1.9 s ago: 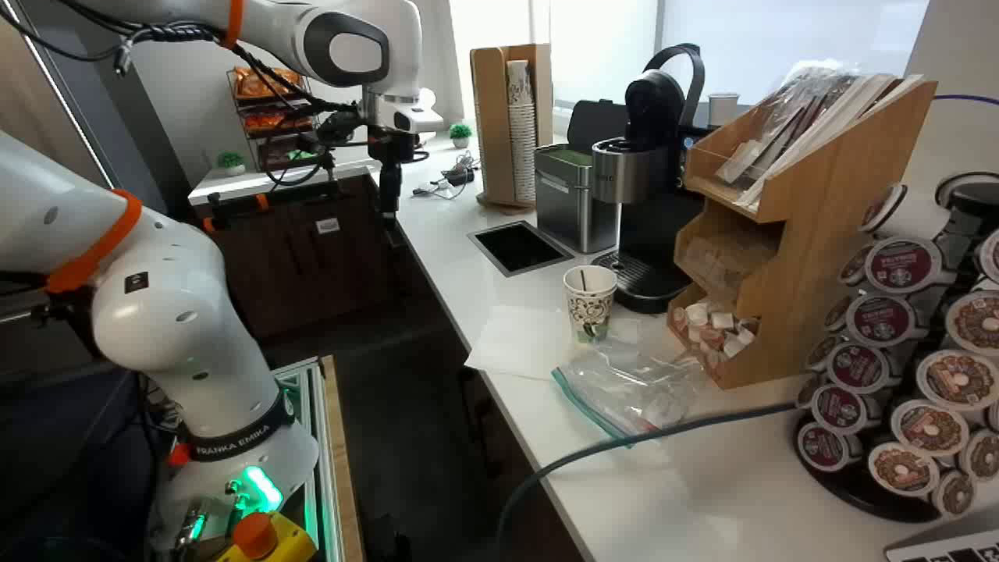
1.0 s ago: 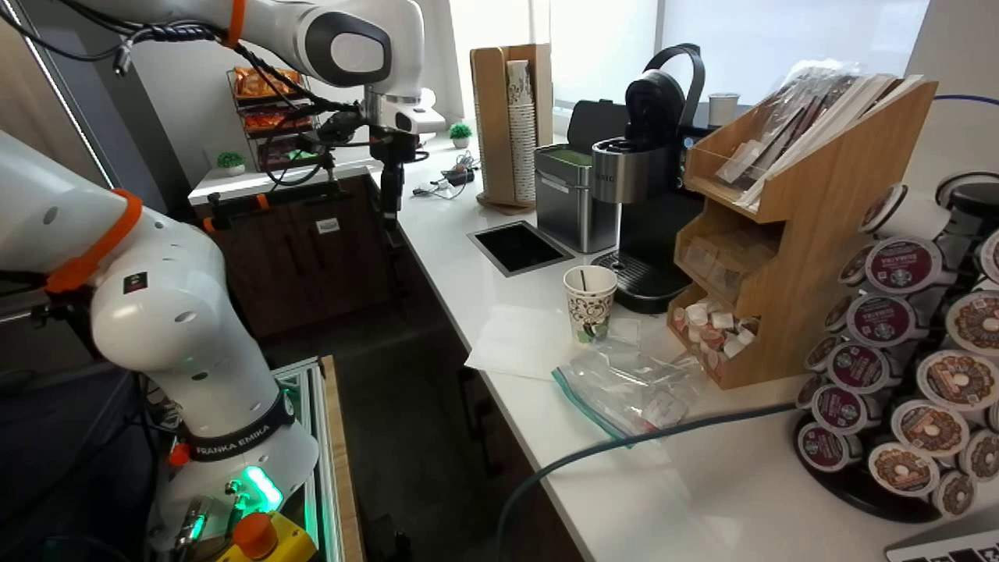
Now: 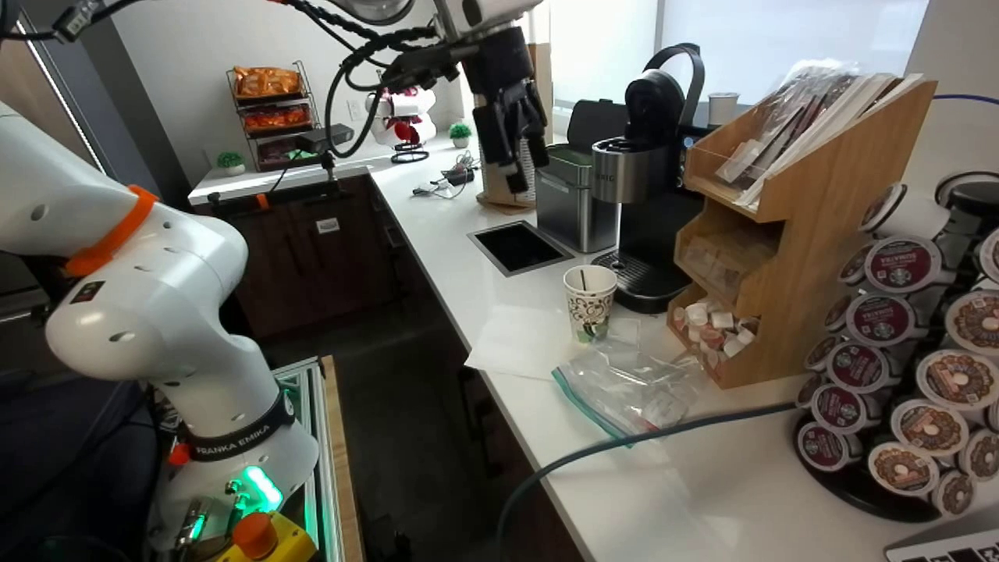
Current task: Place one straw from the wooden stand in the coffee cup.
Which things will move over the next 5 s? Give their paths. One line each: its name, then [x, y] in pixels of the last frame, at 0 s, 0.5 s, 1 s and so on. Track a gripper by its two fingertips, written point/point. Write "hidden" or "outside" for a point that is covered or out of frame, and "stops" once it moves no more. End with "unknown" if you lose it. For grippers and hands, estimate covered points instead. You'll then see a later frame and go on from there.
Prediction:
gripper: [523, 191]/[543, 168] [547, 165]/[566, 144] [571, 153]/[586, 137] [670, 101]/[666, 104] [716, 92]/[700, 99] [735, 93]/[708, 107] [786, 86]/[740, 104] [794, 106]/[747, 119] [794, 125]/[750, 134] [794, 143]/[755, 148] [790, 153]/[763, 155]

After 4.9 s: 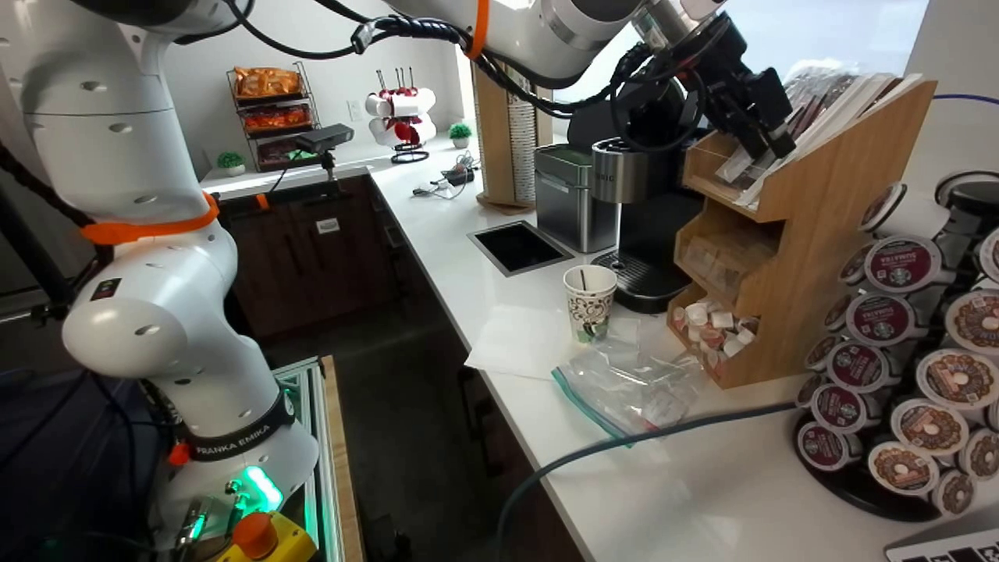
white paper-wrapped straw: [805, 139] [805, 139] [804, 139] [804, 139] [805, 126] [807, 98] [802, 62] [774, 64] [747, 74] [723, 95] [712, 105]
gripper: [790, 152]/[763, 155] [789, 159]/[763, 160] [780, 164]/[771, 165] [775, 166]/[775, 166] [776, 154]/[776, 154] [780, 127]/[780, 127] [781, 85]/[781, 85] [748, 84]/[747, 84] [717, 102]/[717, 102] [687, 134]/[687, 134] [683, 134]/[683, 134]

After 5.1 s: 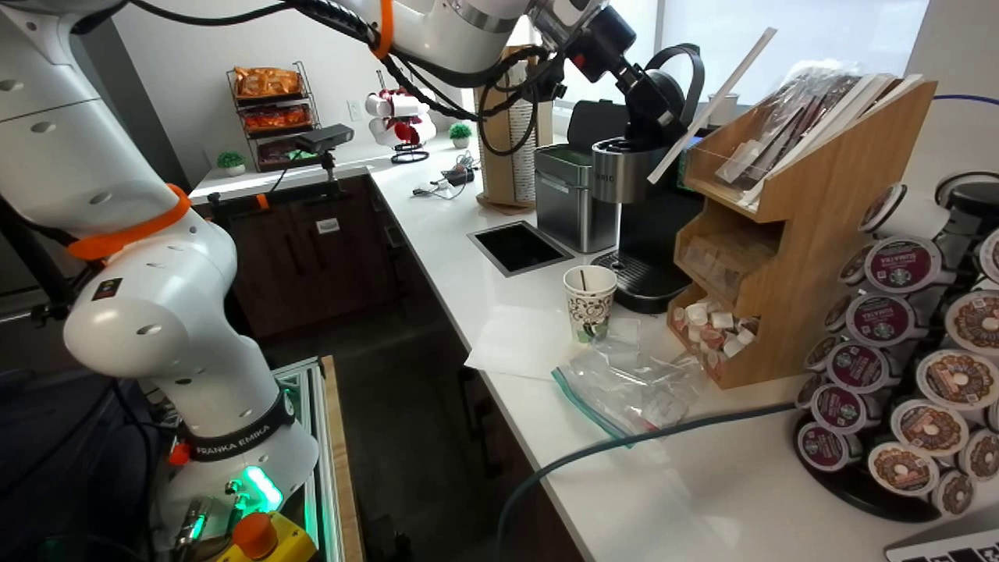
white paper-wrapped straw: [712, 105] [704, 111] [682, 140] [655, 173] [634, 202] [625, 214] [629, 212] [633, 211] [638, 214] [642, 217] [640, 224]
gripper: [683, 134]/[683, 134] [676, 138]/[676, 138] [653, 166]/[653, 165] [630, 193]/[630, 193] [604, 218]/[604, 218] [599, 226]/[599, 226] [604, 223]/[604, 223] [609, 225]/[609, 225] [617, 230]/[617, 230] [628, 232]/[628, 232] [620, 238]/[620, 238]

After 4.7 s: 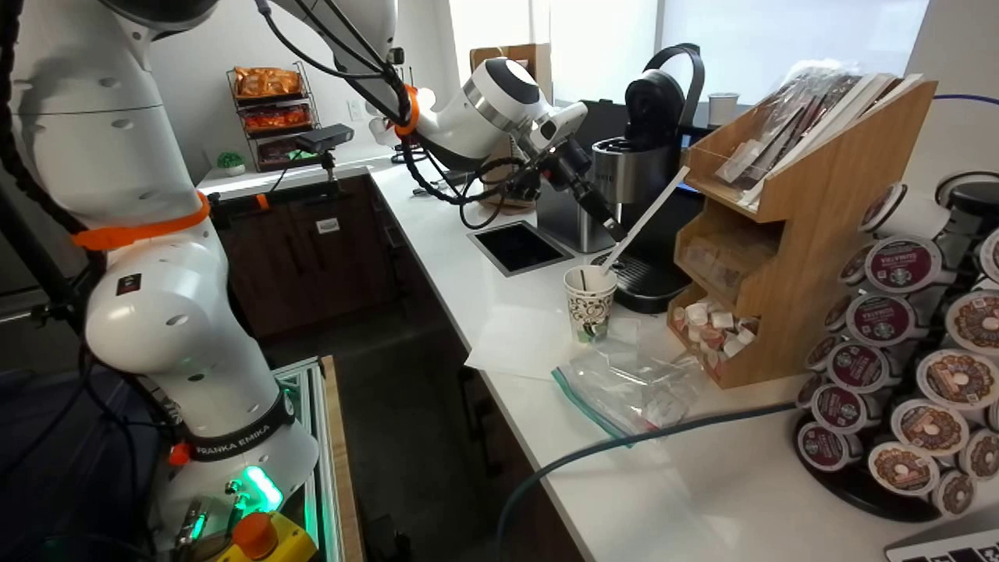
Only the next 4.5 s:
white paper-wrapped straw: [643, 220] [637, 227] [631, 233] [626, 239] [625, 247] [624, 254] [617, 272] [611, 277] stops
gripper: [624, 237]/[624, 237] [616, 237]/[616, 237] [610, 245]/[610, 245] [604, 256]/[604, 256] [603, 262]/[603, 262] [602, 268]/[602, 268] [599, 267]/[601, 266] [594, 252]/[594, 244] [588, 257]/[583, 241] [578, 256]/[569, 236]

